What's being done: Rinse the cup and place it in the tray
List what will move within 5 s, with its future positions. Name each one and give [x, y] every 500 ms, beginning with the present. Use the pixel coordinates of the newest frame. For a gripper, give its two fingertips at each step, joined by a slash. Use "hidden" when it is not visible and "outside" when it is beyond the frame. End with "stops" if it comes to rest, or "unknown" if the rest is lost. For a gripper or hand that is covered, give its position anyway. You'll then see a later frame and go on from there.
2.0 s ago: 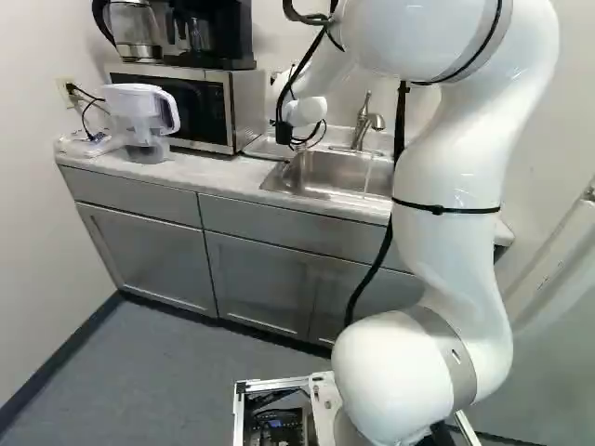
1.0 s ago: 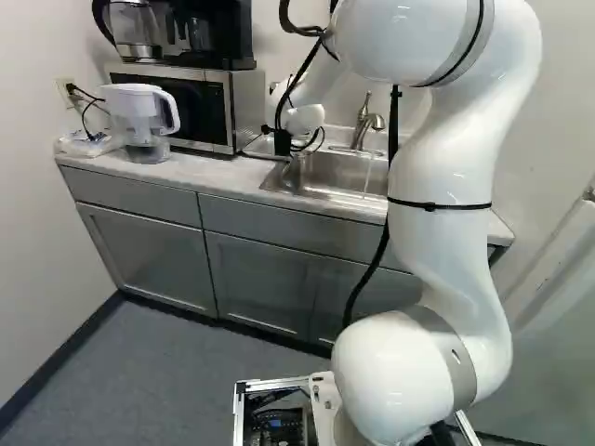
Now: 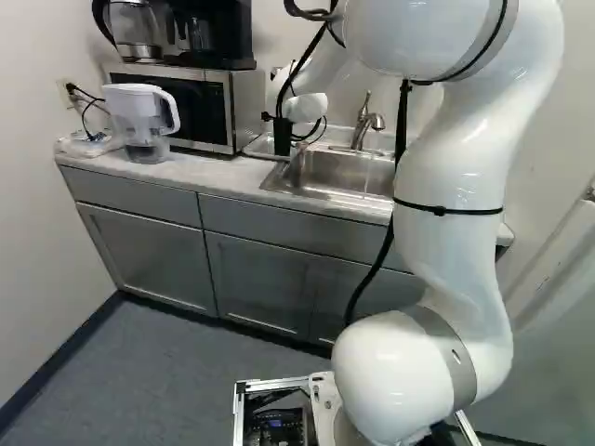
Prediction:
robot gripper: [269, 119]/[302, 121] [269, 110]/[303, 111] [272, 100]/[307, 103] [280, 92]/[316, 95] [292, 91]/[329, 94] [306, 89]/[344, 92] [315, 84]/[355, 87] [324, 79]/[364, 82] [333, 74]/[374, 77] [337, 74]/[378, 76] [340, 80]/[379, 82]

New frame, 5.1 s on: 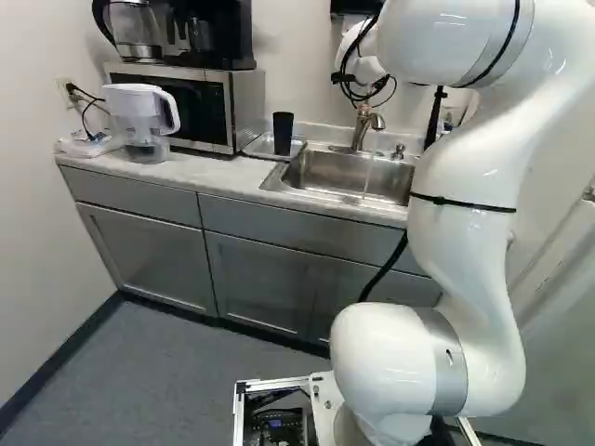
robot gripper: [340, 81]/[379, 84] [340, 82]/[378, 84] [339, 83]/[377, 85] [338, 85]/[377, 87] [337, 88]/[377, 90] [337, 91]/[377, 93] [336, 92]/[377, 95] [332, 90]/[374, 93] [327, 88]/[371, 91] [322, 85]/[368, 88] [318, 98]/[367, 101]

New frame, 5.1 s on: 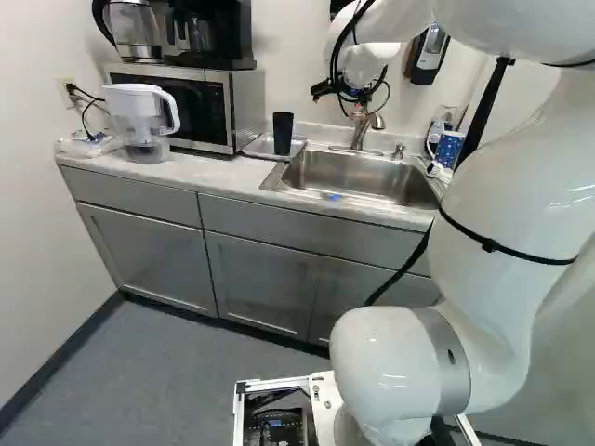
robot gripper: [317, 100]/[367, 103] [323, 111]/[374, 113] [328, 122]/[380, 124] [335, 131]/[389, 133] [346, 133]/[401, 136] stops

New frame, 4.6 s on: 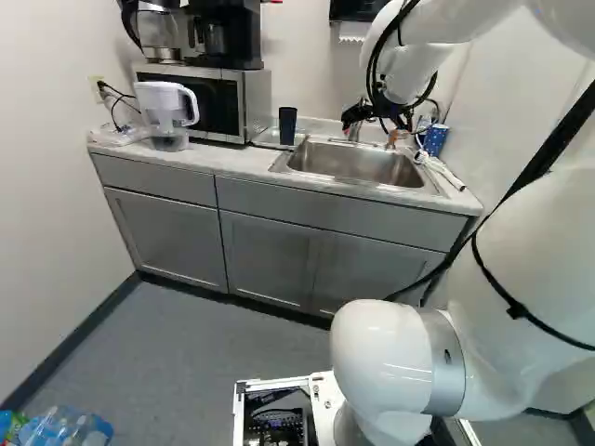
metal faucet handle: [362, 103] [355, 102] [351, 102] [350, 101] [350, 101] [350, 101] [350, 101] hidden [350, 101] stops
robot gripper: [346, 133]/[401, 136] [346, 133]/[401, 136] [346, 133]/[401, 136] [345, 134]/[400, 137] [344, 136]/[399, 139] [342, 139]/[397, 143] [336, 148]/[392, 152] [329, 161]/[386, 166] [324, 173]/[381, 179] [319, 184]/[377, 190] [315, 195]/[373, 202]

